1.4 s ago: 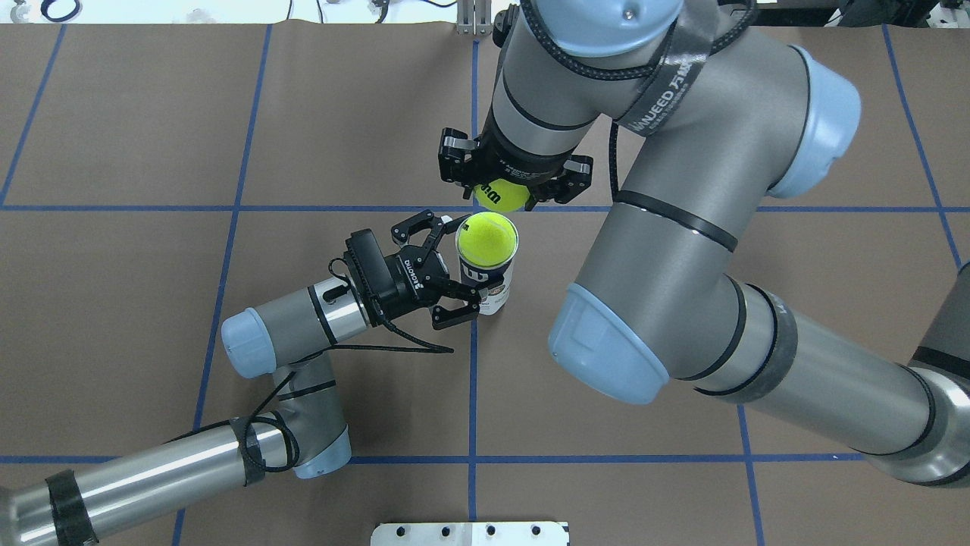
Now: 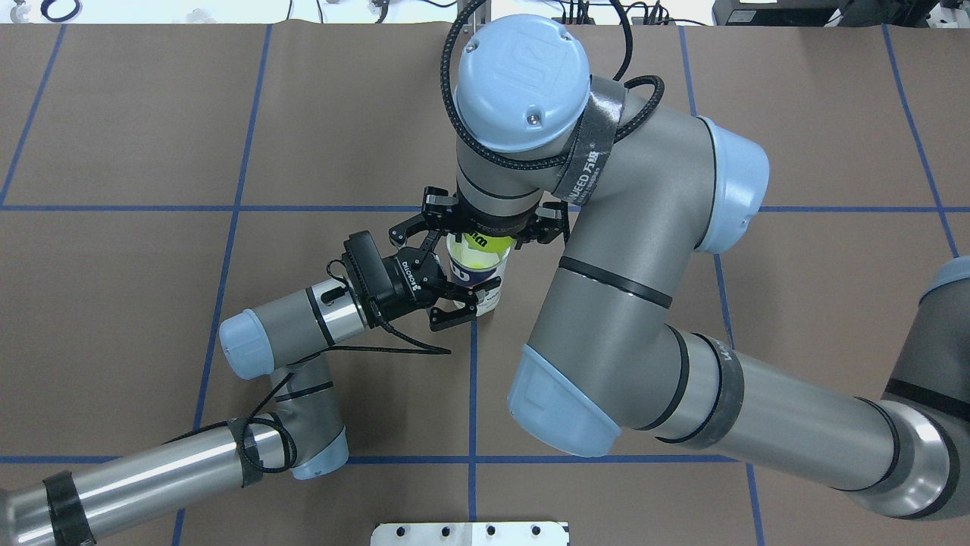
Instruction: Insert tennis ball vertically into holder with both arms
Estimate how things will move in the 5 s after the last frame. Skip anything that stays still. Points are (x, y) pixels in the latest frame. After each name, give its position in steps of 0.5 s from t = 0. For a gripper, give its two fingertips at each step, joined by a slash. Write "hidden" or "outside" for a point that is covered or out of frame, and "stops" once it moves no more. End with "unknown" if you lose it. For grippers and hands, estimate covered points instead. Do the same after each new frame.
yellow tennis ball with logo: (485, 237) (485, 242) (475, 255) stops
robot's left gripper: (470, 223)/(499, 278) (470, 223)/(498, 278) (469, 224)/(497, 278) (469, 223)/(497, 278) (464, 215)/(493, 271) (449, 206)/(478, 265) (419, 181)/(451, 243) (301, 115)/(340, 168) (165, 62)/(212, 99) (18, 15)/(70, 39) outside/(22, 20)
robot's right gripper: (462, 236)/(514, 242) (456, 234)/(517, 241) (446, 235)/(520, 243) (444, 235)/(519, 243) (474, 193)/(550, 200) (555, 136)/(629, 137) (668, 85)/(740, 77) (813, 46)/(874, 35) (910, 56)/(968, 44) (929, 64)/outside (932, 61)/outside

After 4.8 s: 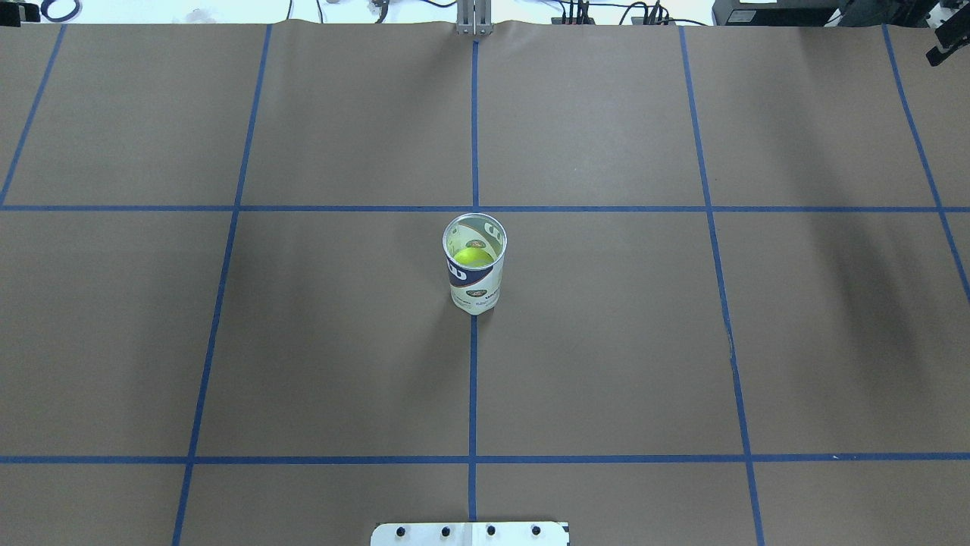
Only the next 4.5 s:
robot's left gripper: outside/(33, 16) outside outside outside outside outside outside stops
robot's right gripper: (931, 62)/outside (934, 63)/outside (943, 76)/outside outside outside outside stops

